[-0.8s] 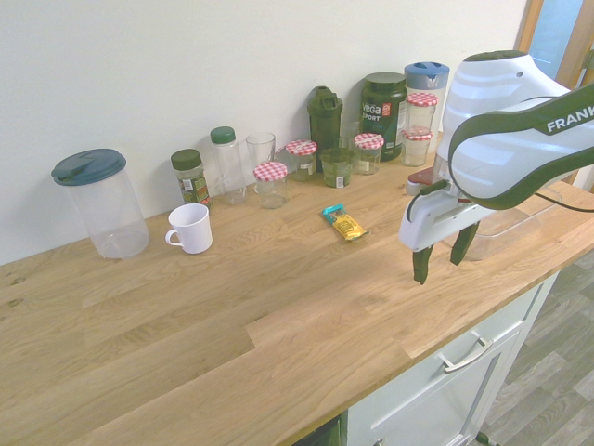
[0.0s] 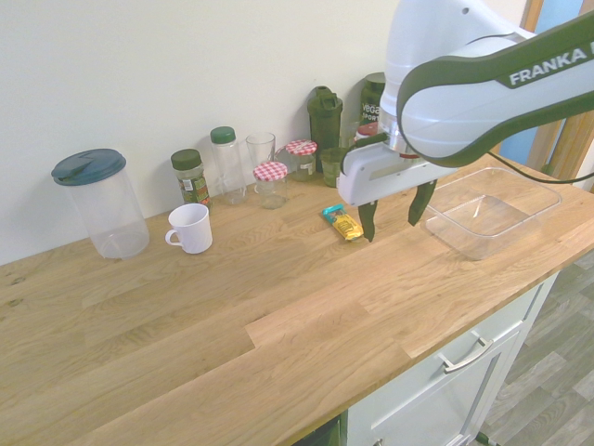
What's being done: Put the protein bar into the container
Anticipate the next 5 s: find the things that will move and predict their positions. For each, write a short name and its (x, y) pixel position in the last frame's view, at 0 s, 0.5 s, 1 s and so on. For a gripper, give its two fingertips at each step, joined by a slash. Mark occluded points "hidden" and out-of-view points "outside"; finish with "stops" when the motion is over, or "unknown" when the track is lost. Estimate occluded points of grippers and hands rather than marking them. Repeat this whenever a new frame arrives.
yellow and teal protein bar: (343, 223) (343, 223) (343, 223) (343, 223) (343, 223) (343, 223) (344, 223) (348, 221) (352, 214) (368, 177) (425, 148)
Franka robot gripper: (370, 242)/(412, 225) (353, 224)/(392, 208) (346, 226)/(382, 212) (337, 222)/(372, 208) (333, 230)/(367, 216) (335, 232)/(368, 219) (338, 232)/(367, 220) (343, 228)/(364, 219) (348, 220)/(362, 212) (365, 183)/(380, 176) (421, 153)/(438, 147)

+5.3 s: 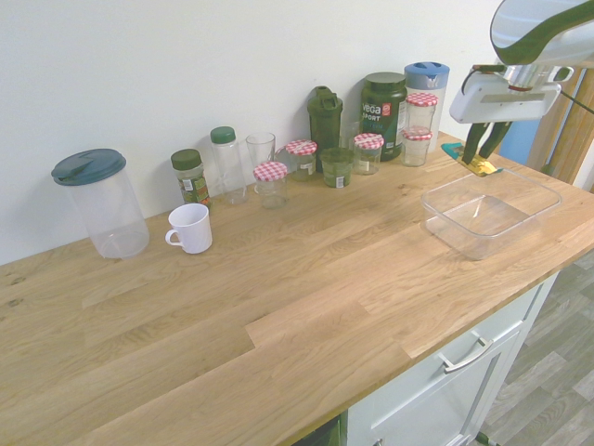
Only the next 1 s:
yellow and teal protein bar: (471, 160) (475, 178) (478, 193)
Franka robot gripper: (466, 164)/(484, 159) (470, 182)/(487, 178) (474, 198)/(489, 195)

